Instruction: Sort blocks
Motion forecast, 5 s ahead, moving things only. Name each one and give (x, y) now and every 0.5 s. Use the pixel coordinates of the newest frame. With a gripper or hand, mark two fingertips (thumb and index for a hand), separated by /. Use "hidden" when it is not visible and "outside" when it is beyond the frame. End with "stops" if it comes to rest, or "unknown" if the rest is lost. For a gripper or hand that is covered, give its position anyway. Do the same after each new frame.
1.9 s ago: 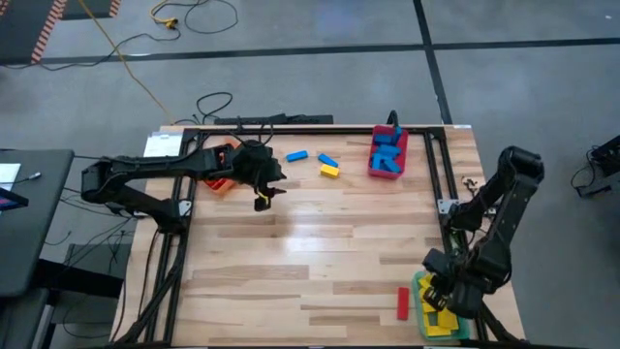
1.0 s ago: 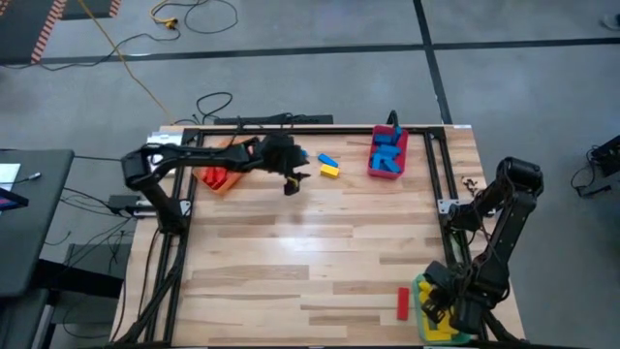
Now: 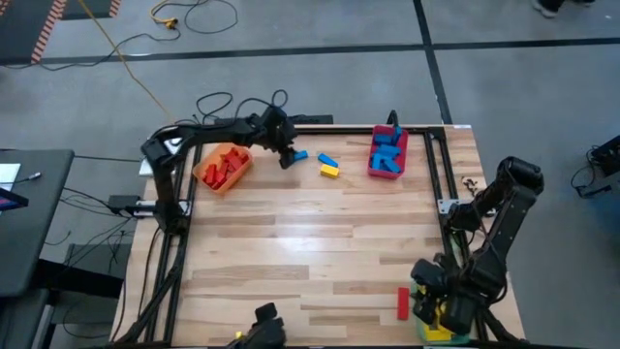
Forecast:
blue rectangular block: (296, 155) (300, 157) (297, 159) (293, 161) (292, 161) (293, 161) (303, 170) (315, 200) (317, 199) stops
robot's left gripper: (293, 143)/(297, 152) (300, 148)/(302, 157) (300, 149)/(302, 158) (293, 157)/(295, 166) (284, 160)/(285, 169) (290, 161)/(291, 165) (298, 170)/(298, 173) (313, 197)/(311, 200) (316, 198)/(315, 201) stops
robot's right gripper: (410, 294)/(416, 280) (403, 291)/(409, 277) (403, 291)/(409, 277) (401, 289)/(407, 275) (400, 288)/(406, 273) (396, 283)/(401, 268) (361, 233)/(367, 218) (332, 206)/(337, 192) (324, 214)/(327, 199) (323, 204)/(326, 193) (325, 205)/(329, 190)

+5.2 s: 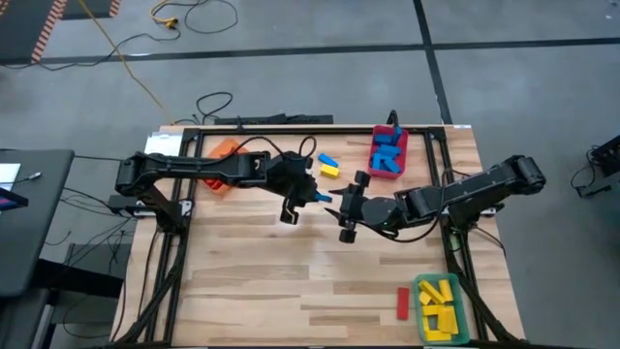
blue rectangular block: (322, 198) (324, 202) (324, 201) (332, 196) (367, 172) (383, 153) stops
robot's left gripper: (319, 197)/(318, 201) (321, 201)/(320, 204) (320, 201)/(319, 204) (319, 196)/(318, 203) (303, 200)/(302, 208) (310, 215)/(309, 223) (317, 208)/(316, 217) (318, 179)/(318, 188) (317, 159)/(317, 170) (310, 157)/(310, 169) (320, 170)/(319, 181)
robot's right gripper: (325, 206)/(330, 190) (323, 203)/(327, 189) (322, 201)/(324, 193) (325, 200)/(326, 196) (374, 170)/(375, 167) (394, 153)/(396, 151) (392, 156)/(395, 153) (394, 150)/(405, 141) (377, 188)/(385, 175) (375, 228)/(380, 213) (372, 255)/(375, 239)

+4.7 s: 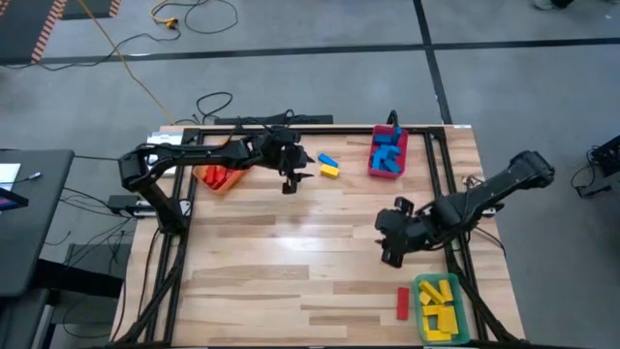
robot's left gripper: (313, 163)/(312, 175) (326, 161)/(326, 173) (324, 157)/(324, 167) (327, 162)/(326, 177) (326, 162)/(324, 175) (320, 169)/(319, 173) (322, 170)/(319, 178) (314, 165)/(312, 174) (301, 182)/(299, 190) (302, 207)/(298, 214) (301, 219)/(297, 227)
robot's right gripper: (376, 240)/(380, 225) (372, 261)/(376, 245) (372, 261)/(376, 244) (372, 264)/(375, 248) (370, 264)/(374, 247) (368, 264)/(371, 247) (357, 226)/(363, 212) (347, 185)/(351, 172) (341, 179)/(345, 167) (336, 177)/(339, 165) (327, 176)/(333, 160)

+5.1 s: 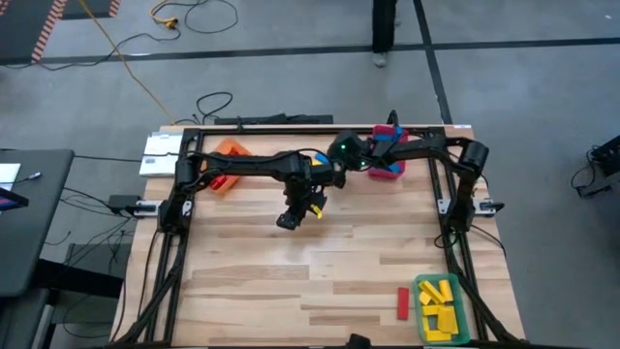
yellow rectangular block: (320, 165) (319, 163) (319, 162) (322, 168) (341, 180) hidden hidden hidden (425, 276) (436, 300) (443, 316)
hand on the right: outside outside (504, 22)/(506, 29) (526, 50)/(526, 57) (545, 86)/(546, 94) (540, 102)/(542, 110) outside outside outside outside (576, 334)/(581, 344)
robot's left gripper: (301, 220)/(297, 227) (301, 220)/(297, 227) (301, 220)/(296, 227) (292, 220)/(288, 228) (290, 226)/(285, 234) (290, 228)/(286, 235) (291, 228)/(286, 235) (300, 228)/(295, 235) (322, 229)/(317, 236) (334, 225)/(329, 233) (329, 189)/(326, 198)
robot's right gripper: (326, 175)/(332, 159) (314, 172)/(321, 156) (317, 166)/(321, 157) (323, 174)/(326, 167) (343, 187)/(346, 180) (354, 188)/(358, 181) (367, 202)/(370, 195) (397, 238)/(401, 230) (431, 290)/(434, 282) (451, 331)/(454, 323) (450, 332)/(454, 323)

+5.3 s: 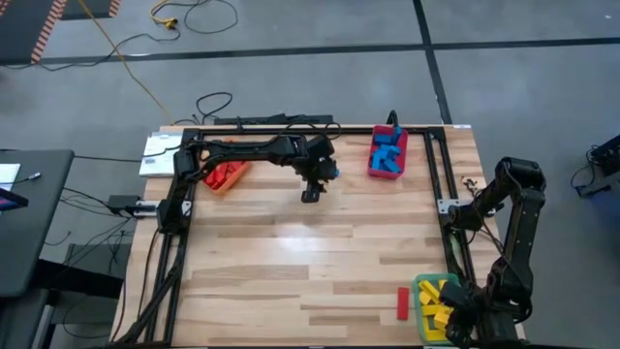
robot's left gripper: (327, 184)/(325, 192) (327, 185)/(325, 193) (326, 185)/(325, 194) (326, 185)/(325, 194) (326, 185)/(325, 194) (325, 186)/(324, 194) (325, 187)/(324, 195) (324, 188)/(322, 196) (324, 188)/(322, 196) (321, 174)/(319, 183) (317, 156)/(316, 164)
robot's right gripper: (449, 331)/(453, 322) (449, 331)/(452, 322) (449, 331)/(452, 322) (449, 330)/(452, 322) (449, 330)/(452, 322) (447, 332)/(452, 319) (447, 332)/(452, 319) (447, 332)/(452, 319) (447, 334)/(452, 320) (444, 338)/(447, 323) (420, 326)/(423, 310)

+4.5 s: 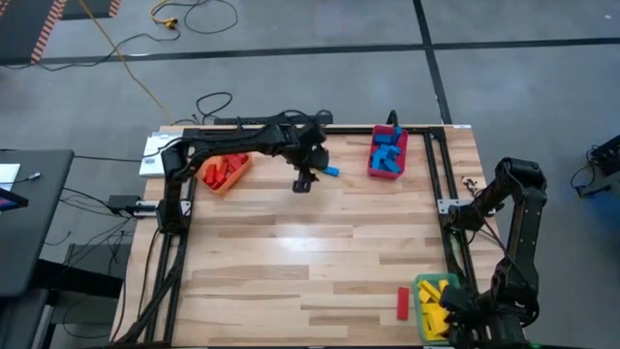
hand on the right: outside outside outside outside outside outside (549, 134)/(552, 144) (546, 96)/(549, 105) (542, 59)/(546, 67) (540, 36)/(543, 44) outside
robot's left gripper: (321, 174)/(319, 183) (317, 156)/(316, 164) (313, 157)/(312, 165) (319, 157)/(318, 164) (315, 166)/(314, 172) (312, 177)/(309, 183) (309, 184)/(306, 190) (307, 208)/(302, 214) (308, 237)/(302, 244) (301, 247)/(294, 254) (308, 250)/(301, 257)
robot's right gripper: (444, 338)/(447, 323) (420, 326)/(423, 310) (396, 310)/(398, 295) (368, 276)/(372, 261) (349, 214)/(357, 201) (341, 179)/(348, 169) (329, 171)/(335, 161) (332, 178)/(337, 167) (332, 177)/(335, 172) (335, 182)/(338, 177) (355, 186)/(358, 181)

